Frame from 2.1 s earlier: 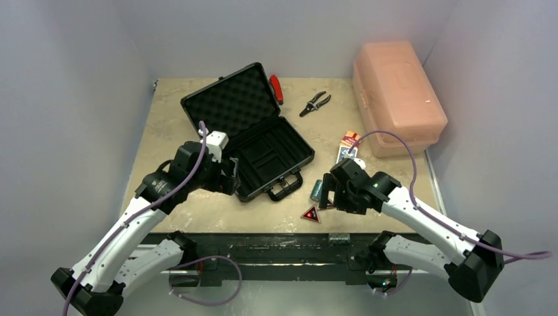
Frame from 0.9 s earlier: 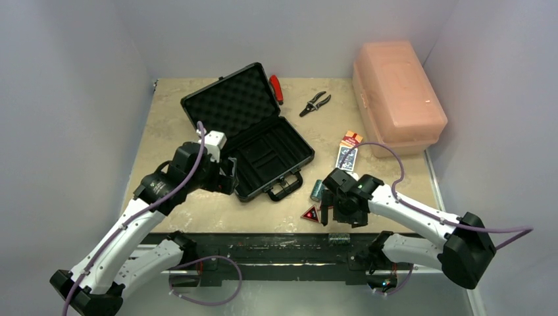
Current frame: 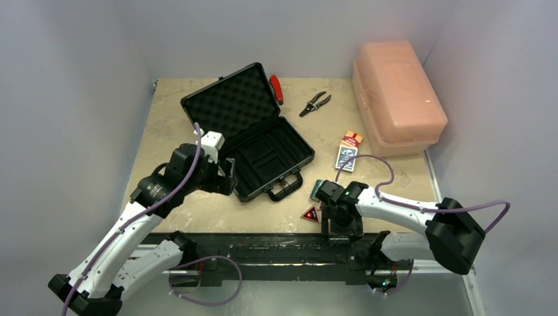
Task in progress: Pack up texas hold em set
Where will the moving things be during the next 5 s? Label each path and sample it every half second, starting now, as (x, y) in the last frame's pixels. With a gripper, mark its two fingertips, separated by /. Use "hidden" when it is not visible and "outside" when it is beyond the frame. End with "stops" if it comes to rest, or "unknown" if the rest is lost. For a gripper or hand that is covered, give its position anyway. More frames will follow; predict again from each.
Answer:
dark grey poker chip stack: (339, 237) (335, 232) (321, 207) (303, 180) (293, 164) (288, 164) (283, 165) (280, 167) stops
robot's left gripper: (212, 174)/(237, 181) (212, 174)/(236, 181) (211, 174)/(235, 181) (210, 173)/(234, 180) (221, 162)/(245, 165) (240, 159)/(260, 163) (258, 160)/(274, 163) (269, 168)/(283, 170) (272, 168)/(284, 169) (275, 169)/(285, 169) (277, 170)/(286, 170)
robot's right gripper: (327, 240)/(349, 242) (327, 237)/(346, 238) (312, 208)/(331, 211) (291, 180)/(309, 179) (289, 171)/(304, 162) (281, 178)/(291, 160) (278, 177)/(286, 158) (275, 180)/(283, 161) stops

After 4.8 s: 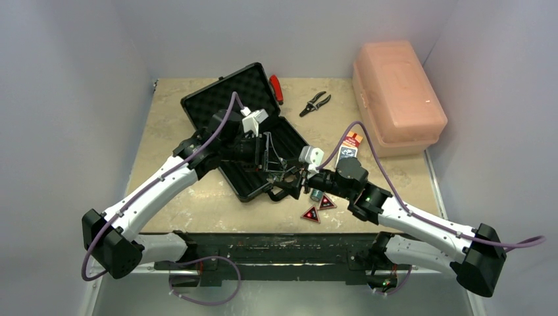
dark grey poker chip stack: (278, 168) (279, 168) (277, 169) (266, 168) (246, 164) (226, 160) (225, 161) (230, 163) stops
robot's left gripper: (276, 170)/(286, 170) (279, 170)/(285, 170) (279, 172)/(285, 172) (263, 167)/(271, 166) (237, 162)/(245, 160) (222, 165)/(231, 161) (214, 156)/(223, 151) (226, 164)/(235, 160) stops
robot's right gripper: (274, 182)/(282, 163) (274, 181)/(283, 162) (271, 179)/(284, 154) (272, 172)/(288, 150) (279, 162)/(300, 145) (299, 152)/(325, 145) (316, 152)/(342, 152) (317, 154)/(344, 155) (315, 161)/(341, 160) stops

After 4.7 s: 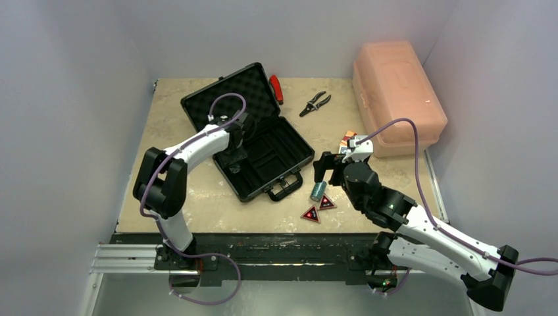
robot's left gripper: (229, 166)/(236, 162) (227, 167)/(234, 164) (226, 166)/(233, 163) (220, 167)/(235, 160) (218, 165)/(232, 160) (235, 174)/(240, 173) (235, 174)/(240, 174) (231, 172)/(241, 172) (214, 164)/(240, 162) (193, 160)/(222, 161) (192, 170)/(220, 175)
robot's right gripper: (314, 162)/(340, 160) (314, 162)/(340, 161) (313, 163)/(339, 161) (312, 163)/(338, 162) (312, 163)/(337, 162) (312, 164)/(337, 162) (312, 164)/(337, 162) (311, 165)/(337, 163) (314, 167)/(339, 167) (319, 167)/(345, 169) (326, 159)/(352, 164)

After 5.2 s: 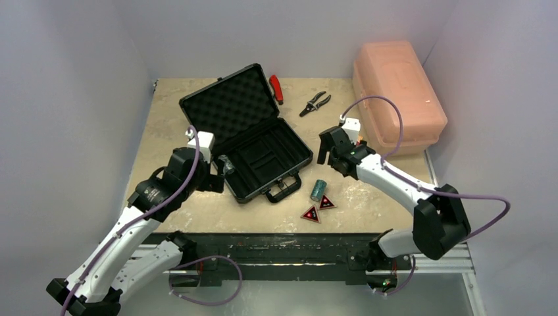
blue card deck: hidden (346, 158) (346, 158) (346, 158) (344, 158) (343, 155) (334, 135) (307, 131) (277, 132) (262, 135) (254, 138)
robot's right gripper: (327, 157)/(351, 162) (334, 156)/(358, 161) (336, 153)/(359, 158) (335, 154)/(356, 158) (337, 154)/(353, 158) (335, 153)/(351, 156) (328, 126)/(343, 133) (304, 121)/(318, 128) (273, 120)/(285, 131) (259, 122)/(269, 136) (253, 127)/(262, 141)

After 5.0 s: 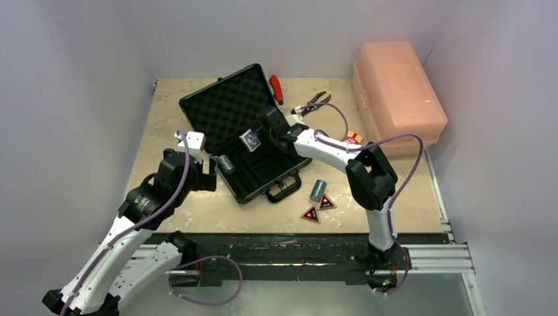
blue card deck: (254, 139) (251, 144) (250, 146) (251, 148) (253, 149) (254, 150) (258, 153) stops
robot's left gripper: (187, 168)/(214, 172) (187, 168)/(214, 172) (187, 168)/(214, 172) (188, 168)/(215, 173) (188, 168)/(215, 173) (185, 164)/(214, 165) (180, 145)/(205, 128) (196, 148)/(217, 126) (203, 144)/(222, 122) (193, 164)/(217, 147) (188, 162)/(214, 150)
robot's right gripper: (252, 127)/(261, 141) (250, 133)/(259, 146) (249, 135)/(258, 149) (250, 138)/(259, 151) (253, 138)/(262, 152) (251, 136)/(262, 154) (259, 144)/(273, 162) (257, 142)/(274, 157) (243, 122)/(263, 134) (241, 124)/(261, 132) (236, 131)/(255, 135)

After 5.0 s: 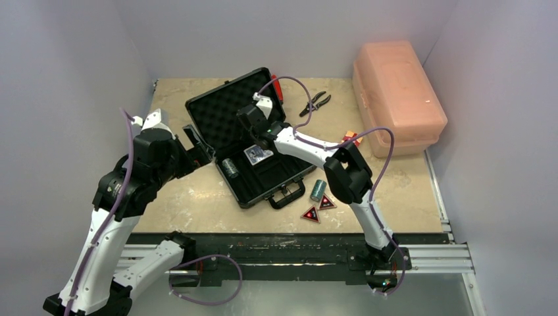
robot's right gripper: (236, 132)/(255, 135) (238, 138)/(256, 141) (240, 141)/(257, 144) (241, 138)/(258, 139) (246, 121)/(265, 123) (267, 131)/(288, 133) (300, 145)/(326, 149) (334, 141)/(357, 152) (340, 140)/(361, 151) stops

